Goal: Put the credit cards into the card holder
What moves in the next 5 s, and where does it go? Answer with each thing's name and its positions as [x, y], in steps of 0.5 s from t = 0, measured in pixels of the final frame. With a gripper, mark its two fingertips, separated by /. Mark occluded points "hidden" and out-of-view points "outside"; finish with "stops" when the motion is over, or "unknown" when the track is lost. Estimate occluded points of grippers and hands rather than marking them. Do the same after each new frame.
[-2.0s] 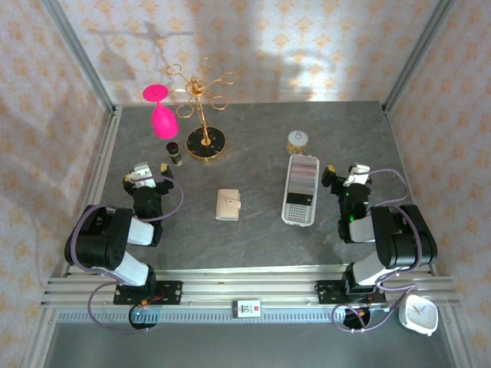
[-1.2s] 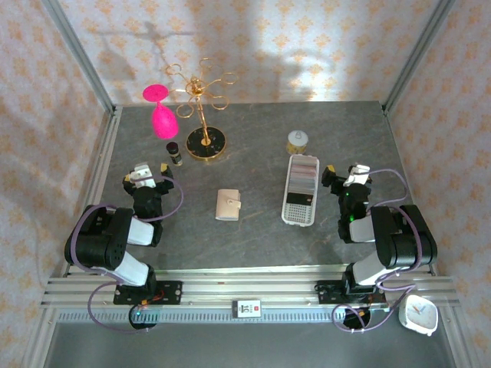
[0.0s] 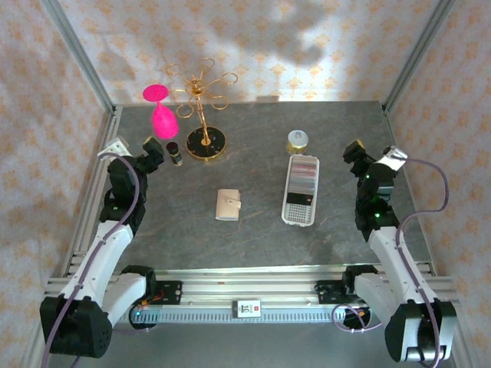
beige card holder: [228, 205] [228, 205] [228, 205] [228, 205] [228, 205] [228, 205] [228, 205] [228, 205] [225, 198] [231, 201] [243, 207]
robot's left gripper: [124, 155]/[149, 140] [153, 188]/[174, 172] [199, 224]/[211, 213] [206, 216]/[218, 206] [209, 213]/[220, 204] [211, 213]/[221, 206] [217, 209]/[226, 203] [221, 208]/[224, 206] [220, 198]/[220, 198] [224, 203]/[224, 203] [243, 219]/[243, 219]
robot's right gripper: [359, 143]/[383, 160] [336, 152]/[354, 165] [255, 191]/[264, 194] [236, 189]/[236, 189] [238, 195]/[238, 195] [238, 195]/[238, 195] [238, 195]/[238, 195] [237, 195]/[237, 195] [238, 189]/[242, 191] [251, 187]/[258, 190] [261, 203]/[269, 206]

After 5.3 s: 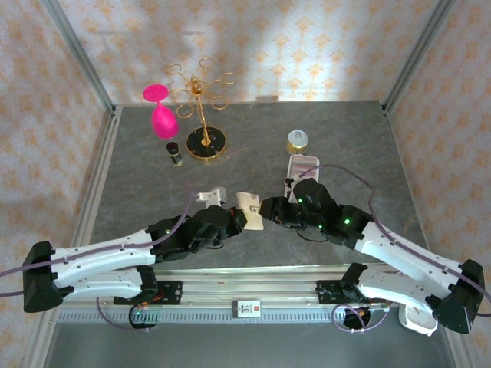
beige card holder: [250, 211] [248, 212] [247, 213] [245, 213] [242, 214] [242, 216] [242, 219] [238, 230] [238, 231] [237, 233] [238, 235]
robot's left gripper: [245, 215]/[245, 215] [246, 213]/[246, 213] [243, 215]/[243, 215] [234, 216]/[234, 216] [235, 217]/[235, 217] [237, 218]/[237, 218] [234, 223]/[234, 222] [226, 233]/[234, 227] [222, 227]/[240, 217] [219, 228]/[229, 223] [214, 234]/[220, 230]
robot's right gripper: [259, 209]/[267, 212] [249, 207]/[260, 211] [253, 212]/[264, 215] [269, 205]/[282, 208] [262, 207]/[273, 211] [258, 210]/[260, 210] [257, 213]/[257, 213] [253, 224]/[253, 224] [252, 221]/[252, 221] [259, 219]/[259, 219] [265, 223]/[275, 226]

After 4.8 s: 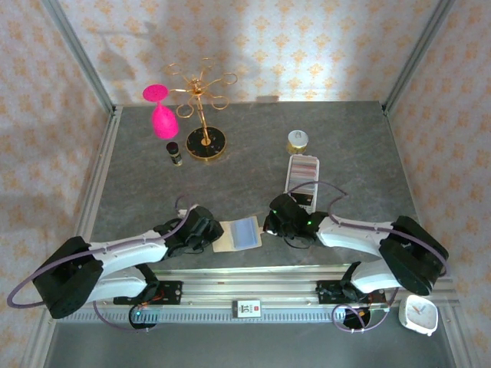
robot's left gripper: [213, 234]/[220, 230] [215, 234]/[220, 230] [216, 234]/[218, 232] [216, 234]/[217, 233] [222, 233]/[222, 233] [222, 234]/[222, 234] [222, 234]/[222, 234] [214, 231]/[220, 225] [206, 222]/[214, 216] [212, 224]/[220, 219] [213, 225]/[222, 220]
robot's right gripper: [267, 224]/[267, 224] [261, 216]/[273, 221] [243, 234]/[255, 235] [242, 234]/[254, 236] [231, 232]/[244, 235] [224, 231]/[235, 235] [222, 219]/[232, 225] [249, 207]/[261, 210] [271, 188]/[290, 169] [305, 191]/[313, 164] [298, 199]/[303, 172]

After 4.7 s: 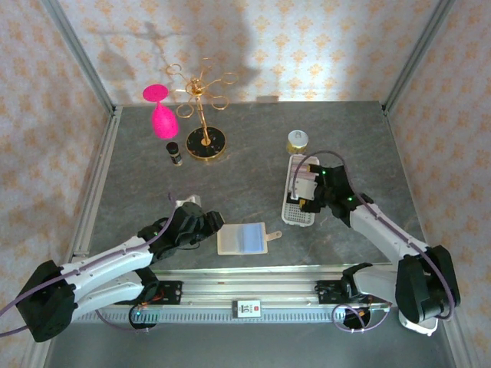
black credit card: [299, 199] [299, 199] [299, 199] [299, 199] [299, 198] hidden hidden hidden [284, 188] [271, 215] [260, 232]
robot's left gripper: [213, 224]/[221, 219] [213, 227]/[222, 222] [215, 226]/[223, 222] [217, 226]/[224, 222] [218, 226]/[224, 223] [220, 226]/[225, 223] [219, 228]/[224, 225] [216, 226]/[225, 220] [219, 229]/[233, 224] [214, 237]/[230, 233] [216, 239]/[230, 236]
robot's right gripper: [302, 199]/[308, 171] [298, 200]/[301, 173] [298, 197]/[299, 179] [298, 196]/[299, 185] [299, 193]/[299, 190] [300, 193]/[300, 193] [301, 195]/[301, 194] [302, 189]/[302, 188] [293, 177]/[293, 177] [272, 218]/[273, 218] [264, 230]/[264, 230]

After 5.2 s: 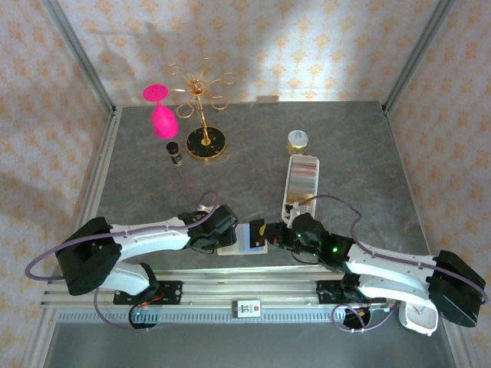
black credit card: [257, 233] [256, 236] [251, 235] [247, 233] [246, 232] [245, 233] [243, 234] [242, 234] stops
robot's right gripper: [262, 230]/[262, 230] [261, 232]/[261, 232] [255, 232]/[255, 232] [247, 230]/[248, 230] [250, 228]/[250, 228] [250, 231]/[250, 231] [247, 231]/[247, 231] [247, 231]/[247, 231] [246, 231]/[247, 231] [245, 231]/[245, 231] [243, 232]/[243, 233]

